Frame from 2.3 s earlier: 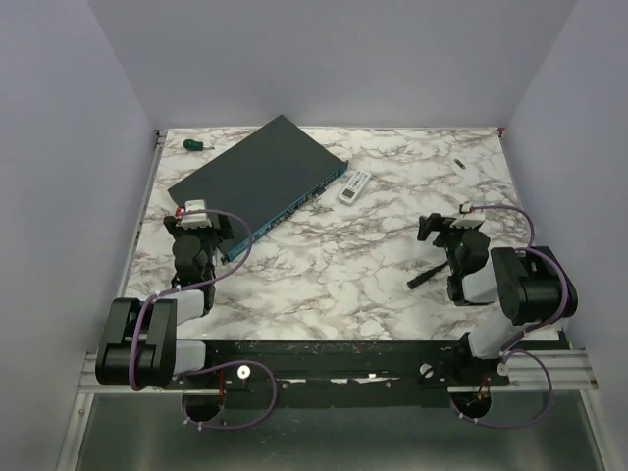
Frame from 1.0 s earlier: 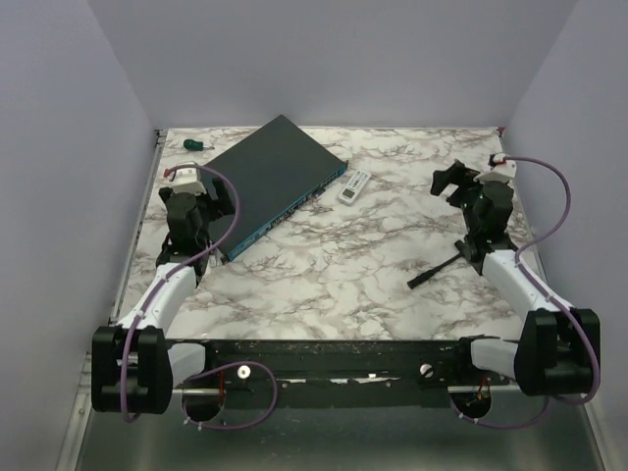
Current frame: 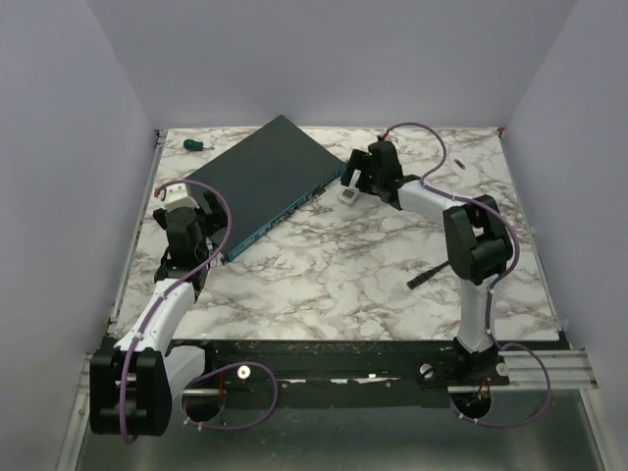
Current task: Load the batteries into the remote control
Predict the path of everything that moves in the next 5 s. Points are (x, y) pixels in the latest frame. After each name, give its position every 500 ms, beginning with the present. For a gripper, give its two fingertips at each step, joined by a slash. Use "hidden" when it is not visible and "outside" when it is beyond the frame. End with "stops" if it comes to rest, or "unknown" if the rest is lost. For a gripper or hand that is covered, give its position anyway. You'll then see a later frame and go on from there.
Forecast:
white remote control: (354, 186) (354, 187) hidden hidden hidden (344, 275) (343, 273) (340, 272) (337, 273) (338, 269) (341, 268)
robot's left gripper: (185, 213)/(217, 202) (186, 214)/(218, 202) (187, 213)/(218, 201) (204, 210)/(234, 200) (246, 215)/(275, 213) (255, 230)/(283, 230) (260, 234)/(288, 235) (260, 237)/(288, 238) (260, 239)/(288, 240) (277, 241)/(304, 253) (288, 255)/(313, 286)
robot's right gripper: (344, 179)/(371, 187) (342, 183)/(368, 191) (348, 193)/(365, 196) (344, 251)/(360, 245) (337, 276)/(352, 269) (341, 287)/(364, 282) (348, 290)/(367, 289) (341, 289)/(354, 288) (334, 291)/(342, 290) (333, 287)/(340, 287) (347, 285)/(354, 285)

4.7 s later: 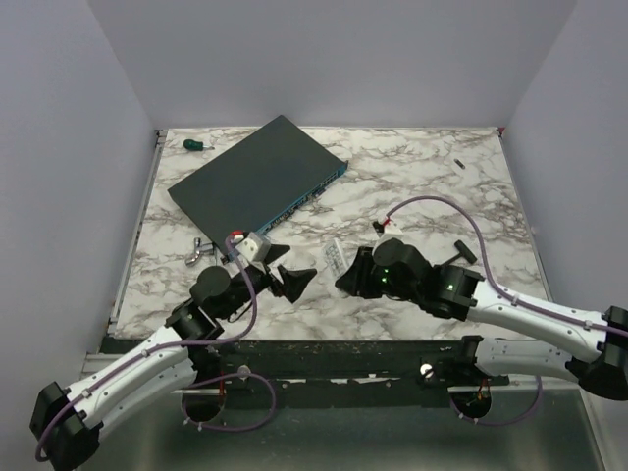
white remote control: (339, 266) (341, 270) (336, 277) (332, 283) (330, 282) (329, 282) (325, 282) (321, 277) (316, 269) (312, 260) (309, 254)
robot's left gripper: (289, 246)/(314, 268) (297, 263)/(320, 298) (312, 273)/(330, 307) (322, 271)/(336, 292) (335, 277)/(341, 285) (337, 278)/(341, 282) (332, 278)/(337, 283) (337, 286)/(341, 290) (312, 249)/(316, 249) stops
robot's right gripper: (338, 282)/(346, 282) (344, 284)/(351, 285) (338, 291)/(345, 293) (335, 296)/(342, 299) (332, 295)/(338, 298) (332, 291)/(344, 297) (348, 250)/(367, 248) (351, 240)/(376, 230) (352, 266)/(375, 248) (317, 285)/(340, 262) (308, 279)/(332, 260)

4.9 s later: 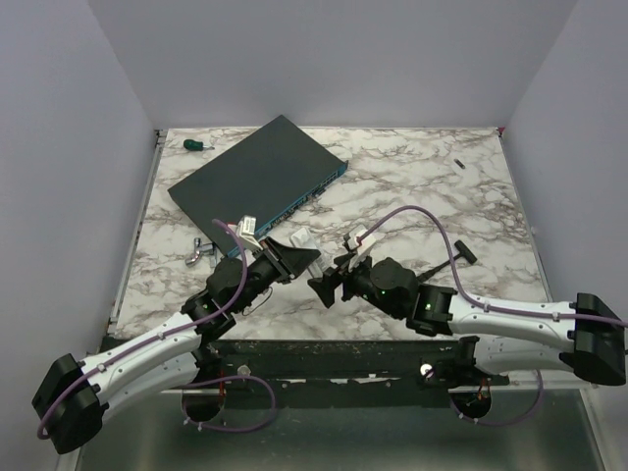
white remote control: (309, 254) (308, 253) (308, 253) (309, 264) (307, 266) (307, 270) (309, 272) stops
robot's left gripper: (315, 251)/(317, 250) (314, 250)/(317, 249) (305, 253)/(316, 246) (299, 252)/(308, 247) (303, 255)/(310, 252) (304, 256)/(308, 254) (308, 259)/(312, 257) stops
robot's right gripper: (309, 279)/(333, 259) (309, 276)/(324, 264) (308, 278)/(322, 266) (310, 289)/(323, 275) (309, 290)/(322, 277) (312, 296)/(324, 281) (314, 295)/(326, 279) (318, 296)/(330, 279) (319, 298)/(330, 281) (320, 300)/(331, 283) (320, 297)/(335, 274)

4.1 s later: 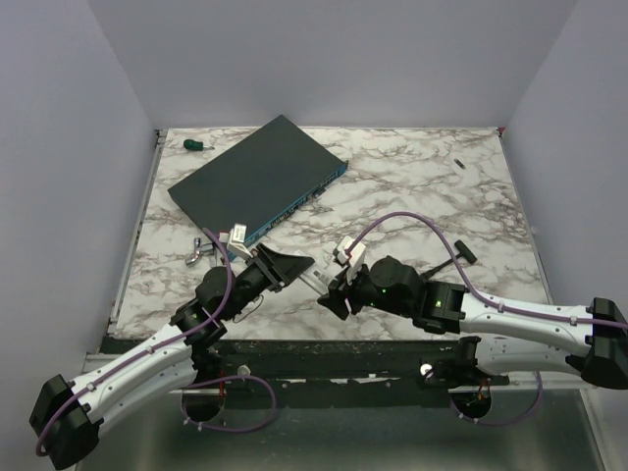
robot's left gripper: (306, 259)/(311, 256) (308, 258)/(311, 256) (308, 260)/(310, 259) (298, 261)/(301, 260) (295, 259)/(296, 258) stops
robot's right gripper: (319, 299)/(330, 282) (320, 300)/(331, 283) (320, 291)/(340, 265) (344, 269)/(366, 259) (346, 282)/(360, 279) (343, 282)/(353, 283) (334, 287)/(346, 286) (329, 287)/(338, 285) stops

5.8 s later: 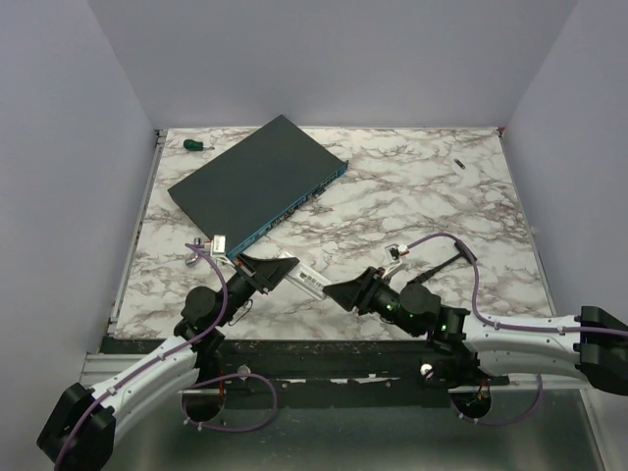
robot's left gripper: (296, 258)/(296, 257) (295, 257)/(295, 257) (294, 255)/(294, 255) (295, 256)/(296, 255) (296, 256)/(296, 256) (289, 250)/(289, 249) stops

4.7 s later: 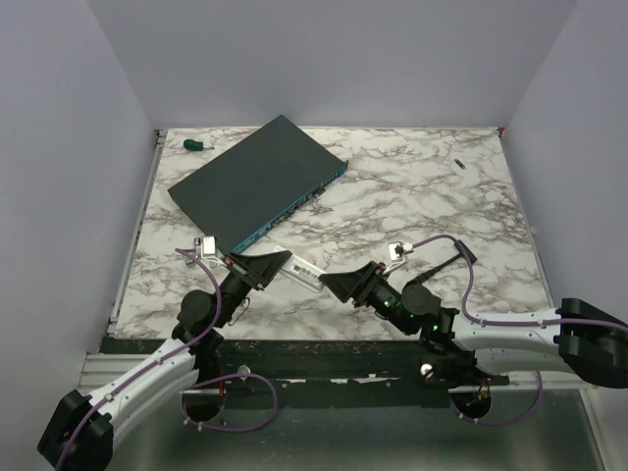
robot's right gripper: (321, 275)/(330, 275) (321, 275)/(330, 276) (318, 273)/(328, 274) (314, 270)/(325, 270) (315, 269)/(325, 267) (317, 271)/(327, 271) (316, 270)/(326, 271) (314, 267)/(325, 268) (314, 266)/(325, 265) (326, 256)/(339, 256) (315, 265)/(337, 264)

